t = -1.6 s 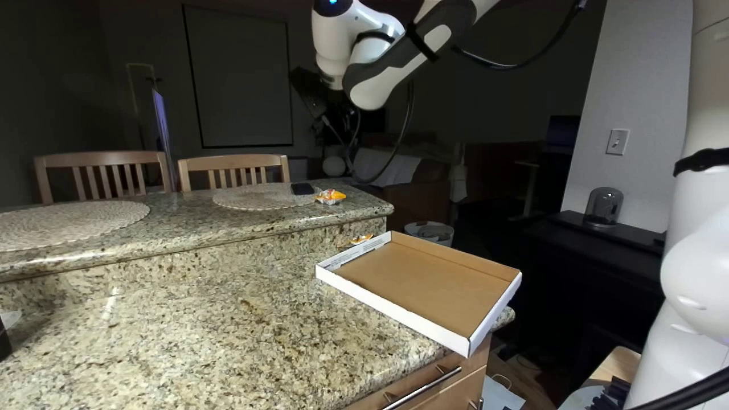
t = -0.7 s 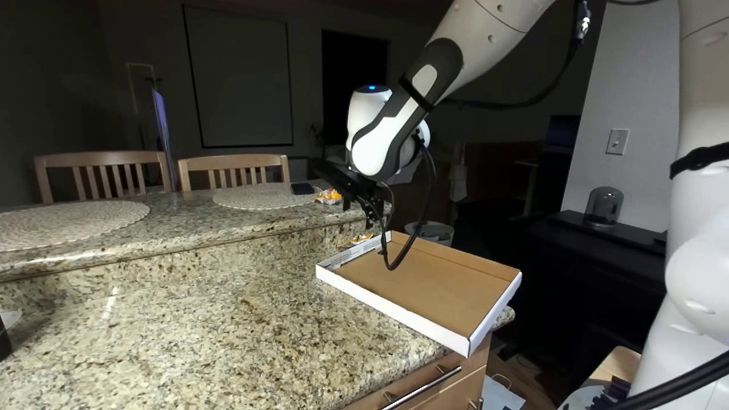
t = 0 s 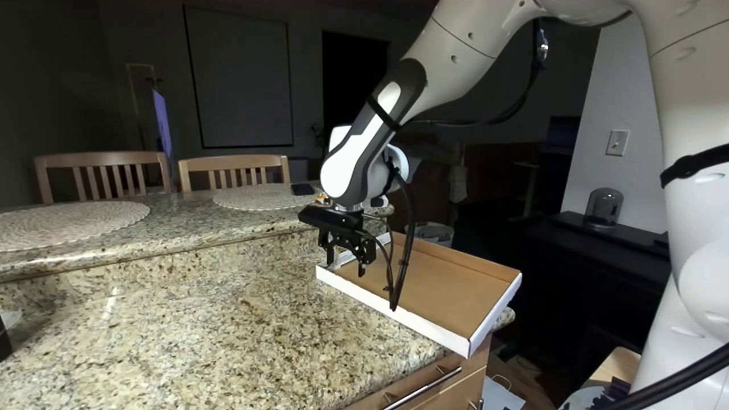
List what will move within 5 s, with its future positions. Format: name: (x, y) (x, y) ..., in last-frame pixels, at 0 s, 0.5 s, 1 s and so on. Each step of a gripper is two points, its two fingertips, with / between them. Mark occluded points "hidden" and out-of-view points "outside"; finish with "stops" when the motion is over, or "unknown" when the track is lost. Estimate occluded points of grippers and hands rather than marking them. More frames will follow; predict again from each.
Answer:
shallow white cardboard box: (419, 287) (419, 287) (419, 287) (419, 287) (419, 287) (419, 287) (420, 287) (415, 285) (408, 288) (404, 296) (401, 300)
gripper: (360, 273)/(332, 262) (363, 261)/(334, 251) (369, 232)/(343, 221) (365, 230)/(340, 219) (364, 238)/(341, 227) (367, 246)/(344, 236) (368, 253)/(351, 247) (362, 253)/(355, 250) (351, 255)/(350, 254) (342, 262)/(341, 262) (340, 266)/(330, 263)

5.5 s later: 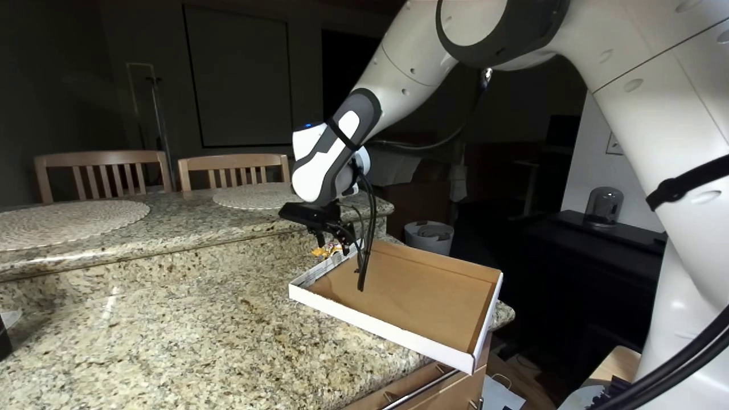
shallow white cardboard box: (401, 300) (401, 300) (401, 300) (401, 300) (397, 298) (393, 305) (390, 314) (389, 320) (389, 326) stops
orange and white snack packet: (329, 249) (331, 247) (331, 247) (331, 247) (328, 250) (324, 253) (318, 258) (313, 264) (307, 269) stops
gripper: (346, 254)/(324, 246) (356, 244)/(334, 234) (358, 245)/(335, 236) (364, 255)/(344, 247) (353, 252)/(344, 248) (347, 254)/(344, 253) (335, 264)/(332, 263) (337, 269)/(326, 266) (338, 256)/(311, 253) (329, 254)/(295, 254) (323, 263)/(287, 265)

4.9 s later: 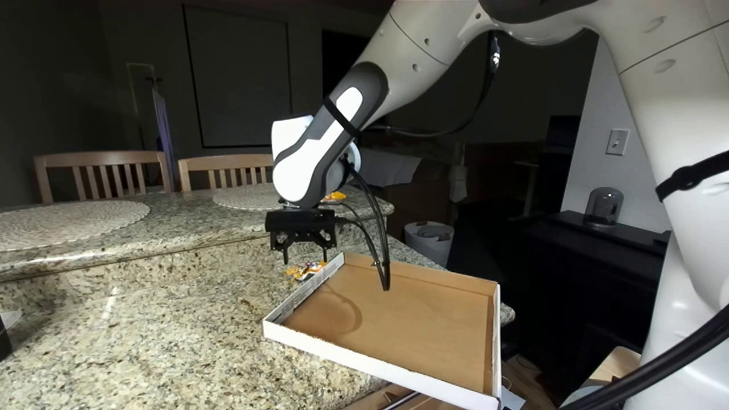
shallow white cardboard box: (388, 327) (385, 326) (380, 324) (373, 320) stops
orange and white snack packet: (306, 270) (304, 270) (300, 270) (293, 268) (290, 267) (290, 266) (285, 267) (277, 267) (275, 265) (274, 268) (264, 266)
gripper: (324, 260)/(289, 261) (321, 268)/(286, 271) (317, 267)/(283, 270) (309, 265)/(274, 268) (304, 262)/(269, 264) (301, 260)/(266, 262) (300, 263)/(268, 265) (286, 267)/(270, 268) (280, 267)/(279, 267) (285, 269)/(283, 269) (270, 265)/(267, 265)

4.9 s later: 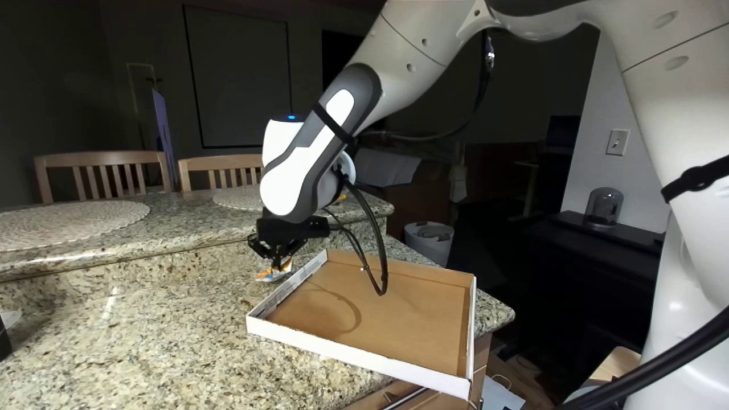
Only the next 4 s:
orange and white snack packet: (273, 271) (241, 248) (231, 198) (245, 205) (258, 212) stops
gripper: (277, 268)/(275, 268) (243, 245)/(241, 245) (235, 194)/(233, 194) (260, 184)/(250, 178) (265, 192)/(240, 178) (296, 165)/(262, 155) (362, 150)/(323, 154) (385, 163)/(351, 174) unknown

